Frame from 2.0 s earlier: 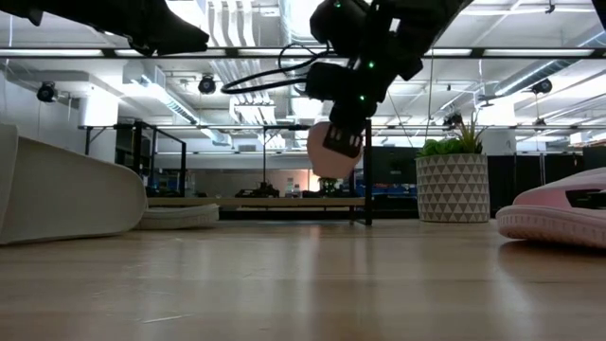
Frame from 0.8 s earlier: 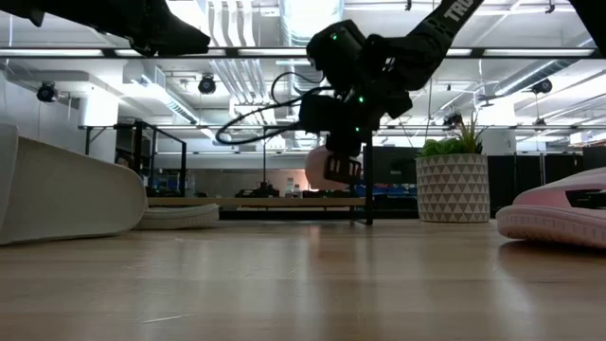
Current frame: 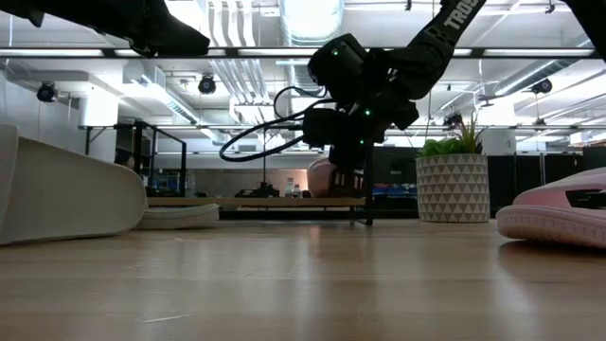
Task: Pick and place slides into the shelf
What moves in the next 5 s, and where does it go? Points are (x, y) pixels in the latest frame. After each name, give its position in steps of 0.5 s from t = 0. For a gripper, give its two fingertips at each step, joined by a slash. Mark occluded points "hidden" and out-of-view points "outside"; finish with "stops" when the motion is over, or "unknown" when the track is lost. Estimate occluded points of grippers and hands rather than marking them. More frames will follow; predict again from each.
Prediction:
robot's left gripper: (205, 51)/(207, 42) (204, 60)/(205, 52) (204, 60)/(205, 52) (204, 61)/(205, 53) (203, 62)/(204, 54) (202, 61)/(203, 54) (202, 61)/(203, 54) (203, 63)/(204, 56) (205, 70)/(206, 64) (206, 76)/(207, 71) (207, 75)/(208, 69)
robot's right gripper: (335, 161)/(335, 161) (337, 168)/(338, 163) (338, 174)/(339, 158) (337, 173)/(337, 156) (335, 166)/(335, 150) (337, 156)/(338, 142) (344, 121)/(346, 114) (370, 57)/(370, 60) (458, 87)/(461, 91) (515, 84)/(521, 102) (584, 122)/(595, 147)

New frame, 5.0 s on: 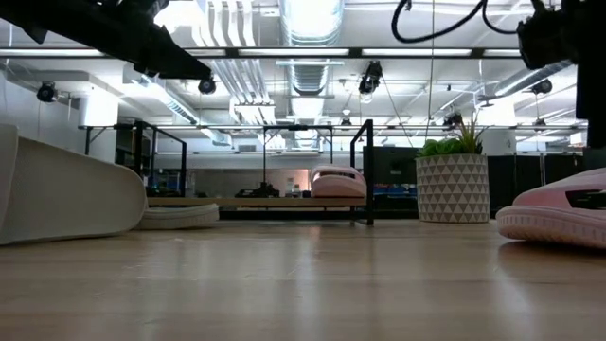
pink slide sandal: (566, 210) (566, 210) (566, 211) (566, 208) (548, 186) (494, 127) (434, 49) (411, 47) (404, 57) (401, 55) (399, 55)
robot's left gripper: (207, 75)/(207, 70) (207, 74)/(208, 69) (207, 74)/(208, 69) (207, 75)/(208, 70) (207, 74)/(208, 69) (214, 52)/(211, 44) (245, 58)/(243, 45) (273, 40)/(273, 64) (298, 30)/(295, 71) (319, 35)/(314, 74) (327, 40)/(323, 66)
robot's right gripper: (584, 120)/(594, 145) (584, 149)/(603, 176) (585, 166)/(602, 194) (592, 182)/(595, 188) (565, 162)/(565, 162) (471, 96)/(471, 96) (412, 6)/(412, 6) (396, 26)/(396, 26) (384, 36)/(384, 36) (382, 28)/(383, 28) (383, 29)/(383, 30)

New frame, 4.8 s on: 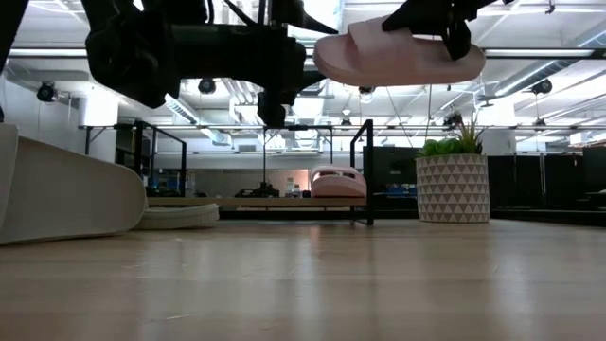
pink slide sandal: (399, 54) (399, 56) (366, 49) (333, 49) (299, 58) (275, 71) (265, 89) (287, 82) (305, 73) (319, 63) (321, 60)
robot's left gripper: (327, 35)/(322, 70) (327, 58)/(326, 64) (315, 63)/(315, 65) (274, 72)/(274, 74) (279, 96)/(279, 98) (220, 74)/(221, 75) (242, 92)/(243, 93) (254, 82)/(255, 83) (265, 73)/(266, 74) (275, 63)/(276, 63) (276, 61)/(277, 61)
robot's right gripper: (383, 31)/(383, 31) (383, 29)/(383, 29) (381, 20)/(383, 25) outside outside outside (371, 6)/outside (342, 52)/(338, 31) (345, 67)/(338, 49) (350, 75)/(342, 57) (354, 68)/(348, 50)

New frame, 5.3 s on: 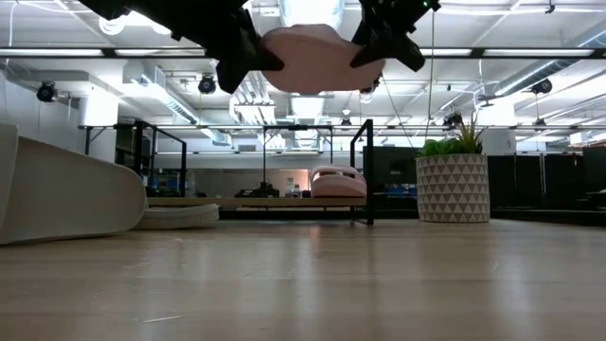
pink slide sandal: (320, 60) (320, 57) (313, 57) (310, 59) (312, 62) (307, 62) (282, 63) (269, 94) (266, 140) (277, 165) (279, 173)
robot's left gripper: (276, 60)/(277, 62) (251, 46)/(253, 59) (246, 4)/(246, 11) (278, 17)/(280, 27) (287, 34)/(289, 45) (286, 40)/(286, 40) (264, 39)/(264, 39) (257, 72)/(257, 73) (260, 120)/(260, 120) (271, 144)/(271, 144) (272, 160)/(272, 160)
robot's right gripper: (352, 64)/(349, 55) (353, 64)/(351, 59) (347, 72)/(346, 68) (344, 71)/(342, 67) (344, 71)/(343, 68) (343, 71)/(341, 67) (354, 54)/(357, 42) (363, 31)/(371, 24) (364, 32)/(372, 26) stops

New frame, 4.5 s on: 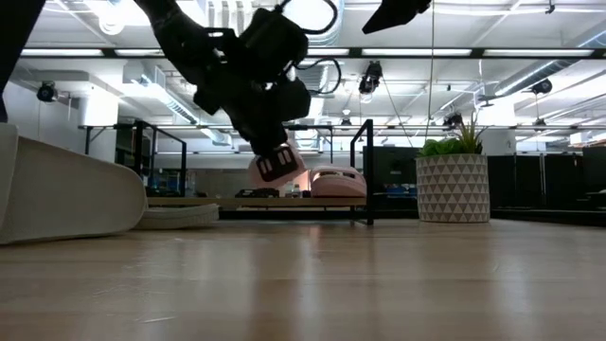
pink slide sandal: (277, 165) (279, 173) (281, 182) (284, 182) stops
robot's left gripper: (271, 144)/(271, 144) (272, 160)/(272, 160) (287, 171)/(288, 174) (286, 159)/(294, 179) (296, 145)/(303, 165) (280, 107)/(278, 109) (195, 53)/(192, 44) (132, 53)/(128, 37) outside outside outside
robot's right gripper: (364, 32)/(372, 26) (366, 37)/(373, 30) (366, 37)/(372, 30) (365, 37)/(372, 30) (367, 42)/(373, 35) (363, 39)/(369, 34) (356, 39)/(361, 41) (356, 39)/(361, 42) (357, 46)/(363, 49) (359, 57)/(365, 60) (356, 52)/(362, 55)

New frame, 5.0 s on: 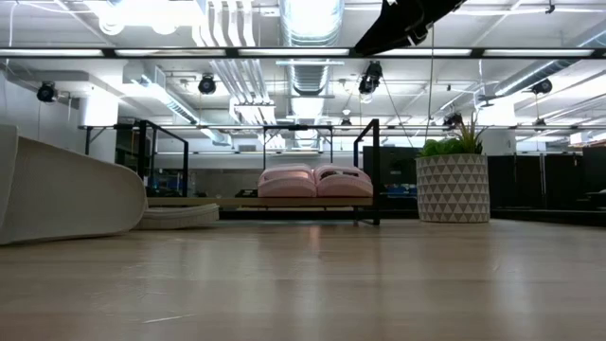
beige slide sandal: (55, 189) (55, 189) (55, 189) (55, 189) (55, 189) (60, 188) (70, 164) (79, 108) (85, 63) hidden hidden
robot's right gripper: (356, 52)/(362, 55) (355, 49)/(361, 52) (355, 49)/(361, 52) (355, 49)/(361, 52) (355, 49)/(361, 52) (355, 50)/(361, 53) (355, 50)/(361, 53) (354, 48)/(360, 52) outside outside outside

